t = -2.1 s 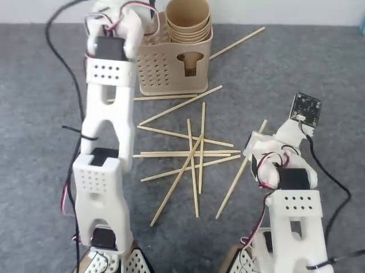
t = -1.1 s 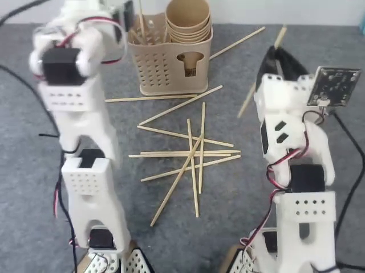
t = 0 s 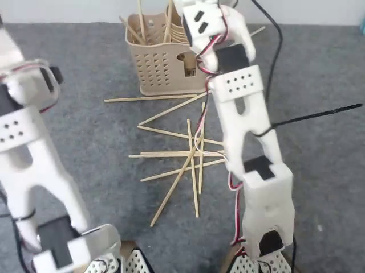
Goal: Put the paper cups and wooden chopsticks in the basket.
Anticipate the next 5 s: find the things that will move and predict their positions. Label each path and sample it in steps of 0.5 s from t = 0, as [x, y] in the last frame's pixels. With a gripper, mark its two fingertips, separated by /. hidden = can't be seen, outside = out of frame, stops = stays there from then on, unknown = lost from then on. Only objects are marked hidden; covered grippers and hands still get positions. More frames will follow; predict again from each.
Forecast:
wooden chopstick: [170, 11] [167, 28] [164, 41] stops
wooden chopstick: [177, 180] [177, 180] [177, 180] [177, 180] [177, 180] [179, 178] [189, 166] [181, 156] [169, 146] [164, 105] [155, 51]
wooden chopstick: [193, 168] [193, 168] [193, 168] [193, 168] [193, 168] [193, 168] [193, 166] [183, 157] [170, 146] [152, 136] [126, 142]
wooden chopstick: [202, 148] [202, 148] [202, 148] [202, 148] [202, 148] [202, 148] [203, 146] [191, 142] [177, 136] [172, 137] [171, 138]
wooden chopstick: [190, 168] [190, 168] [190, 168] [190, 168] [190, 168] [190, 168] [190, 164] [180, 152] [169, 137] [165, 129] [163, 126]
wooden chopstick: [180, 155] [180, 155] [180, 155] [180, 155] [180, 155] [179, 155] [175, 153] [173, 153] stops
left gripper: [35, 77]/[57, 71] [65, 120]/[86, 114] [90, 139]/[111, 133] [126, 144]/[146, 142] [164, 152]/[181, 159] [176, 163]/[189, 173] [185, 165]/[192, 171] [177, 155]/[182, 159] [164, 142]/[169, 145] [153, 113]/[158, 116] [143, 62]/[149, 63]
right gripper: outside [155, 0]/[174, 0] [172, 1]/[194, 1] [215, 15]/[234, 15] [268, 73]/[285, 76] [276, 130]/[292, 135] [270, 143]/[284, 148] [257, 152]/[271, 156] [242, 160]/[255, 163] [236, 163]/[249, 166] [234, 163]/[248, 166]

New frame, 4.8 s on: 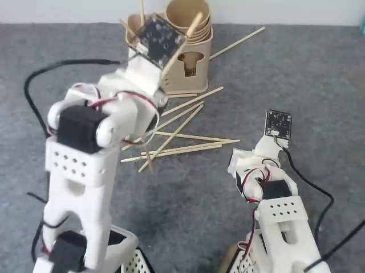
wooden chopstick: [163, 75] [143, 14] hidden hidden [161, 42] stops
wooden chopstick: [141, 131] [103, 158] [98, 167] stops
wooden chopstick: [190, 147] [190, 147] [190, 147] [190, 147] [190, 147] [190, 147] [190, 147] [187, 144] [191, 149] [196, 153] [195, 78]
wooden chopstick: [171, 153] [171, 153] [171, 153] [171, 153] [171, 153] [171, 153] [171, 153] [172, 145] [174, 149] [175, 154] [185, 66]
left gripper: [147, 94]/[153, 97] [136, 14]/[143, 14] [151, 7]/[157, 6] [128, 19]/[148, 19] [106, 32]/[139, 32] [77, 78]/[117, 75] [86, 131]/[122, 125] [98, 154]/[130, 148] [92, 154]/[124, 146] [87, 154]/[117, 144] [84, 150]/[115, 139]
right gripper: [234, 163]/[248, 166] [234, 163]/[248, 166] [233, 164]/[246, 167] [230, 166]/[243, 166] [226, 169]/[239, 166] [204, 165]/[213, 156] [194, 158]/[198, 144] [192, 149]/[193, 143] [203, 154]/[204, 147] [213, 158]/[214, 152] [202, 98]/[209, 95]

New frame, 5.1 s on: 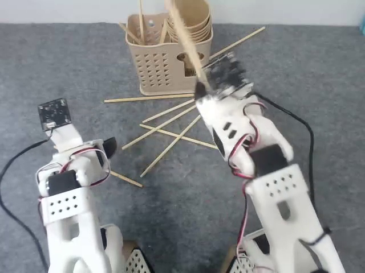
wooden chopstick: [175, 142] [175, 142] [175, 142] [175, 142] [175, 142] [175, 142] [175, 142] [173, 141] [166, 135] [165, 131] [165, 116]
wooden chopstick: [163, 125] [163, 125] [163, 125] [163, 125] [163, 125] [163, 125] [163, 125] [163, 125] [163, 124] [164, 128] [163, 114]
wooden chopstick: [195, 60] [189, 20] [167, 3] hidden [157, 34] stops
wooden chopstick: [188, 43] [185, 10] [164, 1] hidden [159, 31] stops
left gripper: [84, 149]/[115, 138] [84, 148]/[115, 136] [84, 149]/[115, 138] [84, 149]/[115, 138] [90, 149]/[121, 139] [121, 151]/[154, 150] [142, 144]/[172, 150] [148, 134]/[171, 148] [151, 129]/[168, 143] [158, 130]/[165, 139] [157, 115]/[163, 121]
right gripper: [199, 83]/[208, 81] [181, 27]/[192, 26] [159, 0]/[170, 0] [154, 0]/[169, 0] [161, 0]/[181, 0] [210, 9]/[234, 11] [256, 53]/[281, 56] [265, 106]/[289, 109] [262, 113]/[286, 115] [260, 125]/[283, 129] [244, 147]/[263, 148]

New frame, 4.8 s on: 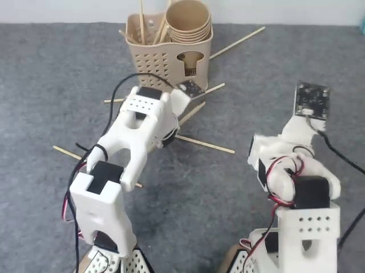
wooden chopstick: [169, 133] [158, 89] [149, 52] [146, 39] [148, 26] [151, 14] [153, 14] [153, 15] [147, 19] [147, 29] [147, 33]
wooden chopstick: [168, 131] [157, 88] [147, 51] [145, 38] [150, 27] [155, 16] [157, 16] [157, 17] [154, 21] [154, 29] [155, 34]
beige plastic basket: [171, 56] [170, 49] [170, 45] [171, 52] [171, 54] stops
left gripper: [162, 131]/[167, 138] [151, 91]/[156, 96] [141, 56]/[147, 61] [139, 46]/[145, 49] [141, 26]/[147, 27] [144, 6]/[150, 5] [147, 5]/[153, 4] [148, 5]/[154, 4] [142, 7]/[149, 5] [138, 6]/[164, 6] [114, 46]/[143, 41]
right gripper: [254, 142]/[275, 146] [228, 153]/[246, 152] [207, 162]/[222, 156] [201, 160]/[216, 153] [199, 162]/[213, 154] [197, 165]/[209, 155] [197, 165]/[209, 155] [197, 165]/[209, 155] [197, 165]/[209, 155] [197, 165]/[209, 155] [195, 158]/[206, 148]

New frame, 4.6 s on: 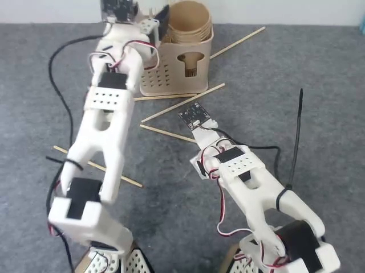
wooden chopstick: [98, 167] [98, 167] [98, 167] [98, 167] [98, 167] [95, 170] [91, 180] [71, 150] [52, 112] [77, 69] [106, 30]
wooden chopstick: [154, 31] [155, 34] [155, 37] stops
wooden chopstick: [188, 139] [187, 138] [186, 137] [186, 135] [186, 134] [186, 134] [186, 137] [190, 138] [183, 150] [181, 147] [182, 146]
wooden chopstick: [183, 102] [183, 102] [183, 102] [187, 99] [189, 97] [189, 97] [190, 98] [186, 94] stops
left gripper: [137, 6]/[168, 6] [108, 56]/[136, 50] [79, 106]/[104, 93] [66, 147]/[88, 131] [72, 165]/[91, 151] [78, 167]/[91, 158] [79, 166]/[84, 163] [66, 147]/[71, 144] [46, 105]/[51, 102] [64, 50]/[70, 47] [92, 6]/[98, 3]
right gripper: [197, 165]/[209, 155] [195, 156]/[206, 146] [193, 146]/[202, 138] [193, 142]/[199, 136] [193, 141]/[197, 136] [193, 141]/[197, 136] [193, 144]/[197, 140] [194, 146]/[198, 142] [188, 149]/[194, 144] [177, 152]/[186, 144] [178, 148]/[186, 141]

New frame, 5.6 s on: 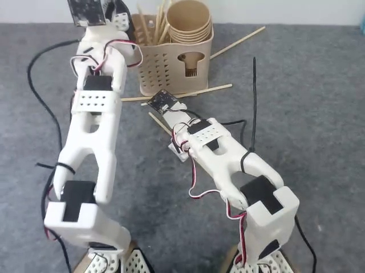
wooden chopstick: [123, 20] [128, 14] [139, 9] [143, 26] [145, 37] [146, 39] stops
wooden chopstick: [183, 146] [183, 146] [183, 146] [183, 146] [184, 146] [178, 129] [182, 66] [189, 17] [176, 9] hidden hidden
left gripper: [111, 2]/[117, 0] [117, 1]/[123, 0] outside [133, 2]/[141, 0] [113, 1]/[138, 0] [47, 1]/[82, 0] [34, 36]/[73, 25] [55, 98]/[87, 83] [74, 134]/[102, 119] [80, 139]/[108, 125] [81, 139]/[108, 125]
right gripper: [179, 145]/[184, 141] [179, 145]/[184, 141] [179, 145]/[184, 141] [179, 145]/[184, 141] [180, 145]/[184, 141] [178, 134]/[183, 130] [182, 73]/[188, 70] [189, 12]/[196, 11] [174, 0]/[181, 0] [158, 0]/[168, 0] [154, 0]/[172, 0]

